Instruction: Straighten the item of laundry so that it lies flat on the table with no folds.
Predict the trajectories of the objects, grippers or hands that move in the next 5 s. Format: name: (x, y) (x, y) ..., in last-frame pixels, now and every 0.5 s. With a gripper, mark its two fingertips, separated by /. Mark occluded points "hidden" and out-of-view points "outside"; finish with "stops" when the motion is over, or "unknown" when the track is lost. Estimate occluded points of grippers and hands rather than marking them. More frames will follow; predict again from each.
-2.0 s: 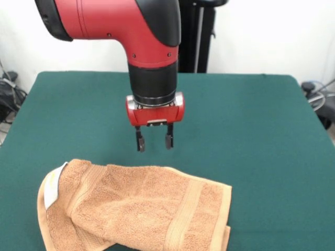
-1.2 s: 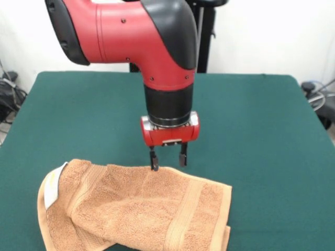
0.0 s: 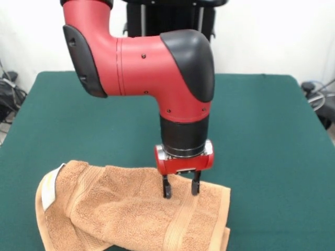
orange towel: (132, 210) (131, 210) (130, 211) (129, 211) (128, 212) (128, 212) (128, 212) (127, 213) (122, 215) (122, 215) (121, 209)
gripper: (194, 195)/(173, 198) (192, 197)/(171, 200) (174, 201)/(174, 201) (177, 201)/(174, 201) (190, 200)/(170, 203) (190, 200)/(169, 203) (190, 201)/(171, 204) (190, 204)/(170, 206) (174, 212)/(174, 212) (173, 214)/(173, 214) (172, 188)/(172, 188)

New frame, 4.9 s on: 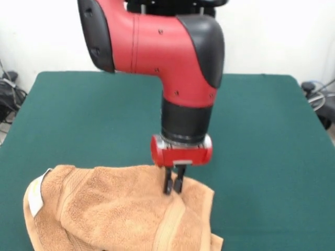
orange towel: (121, 212) (119, 196) (120, 185) (124, 178) (133, 170) (140, 163) stops
gripper: (175, 200)/(175, 200) (155, 155)/(155, 155) (148, 135)/(148, 135) (155, 126)/(155, 126) (164, 111)/(164, 111) (166, 98)/(166, 98) (176, 97)/(159, 98) (180, 97)/(162, 98) (192, 104)/(174, 105) (194, 130)/(176, 132) (192, 156)/(174, 158)

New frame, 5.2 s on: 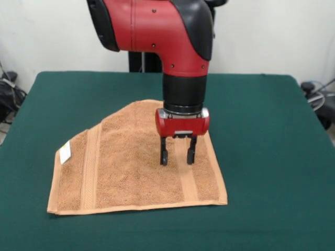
gripper: (190, 163)/(171, 164) (188, 184)/(168, 185) (176, 208)/(155, 208) (166, 219)/(144, 219) (166, 210)/(144, 211) (167, 197)/(143, 198) (163, 194)/(138, 195) (169, 191)/(146, 192) (180, 180)/(158, 182) (195, 178)/(174, 181) (193, 198)/(173, 200)

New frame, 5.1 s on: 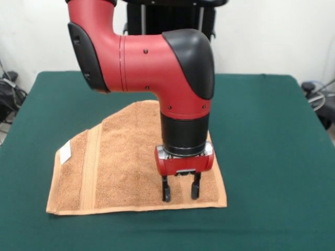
orange towel: (141, 162) (140, 164) (139, 166) (140, 167) (162, 176) (196, 189) (200, 190) (207, 189) (230, 188) (241, 188) (242, 189)
gripper: (193, 199)/(173, 201) (193, 203)/(172, 205) (179, 210)/(179, 210) (179, 209)/(179, 209) (219, 206)/(219, 206) (276, 210)/(276, 210) (269, 208)/(269, 208) (275, 204)/(275, 204) (309, 188)/(309, 188) (324, 180)/(324, 180) (326, 180)/(313, 181)

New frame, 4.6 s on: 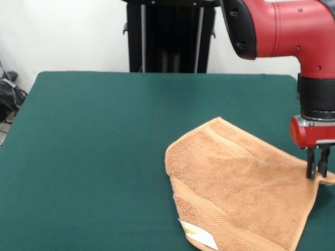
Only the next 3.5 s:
gripper: (322, 180)/(322, 180) (331, 181)/(307, 182) (327, 183)/(303, 183) (268, 186)/(243, 185) (193, 189)/(169, 186) (206, 188)/(183, 188) (216, 180)/(194, 180) (207, 196)/(186, 196)

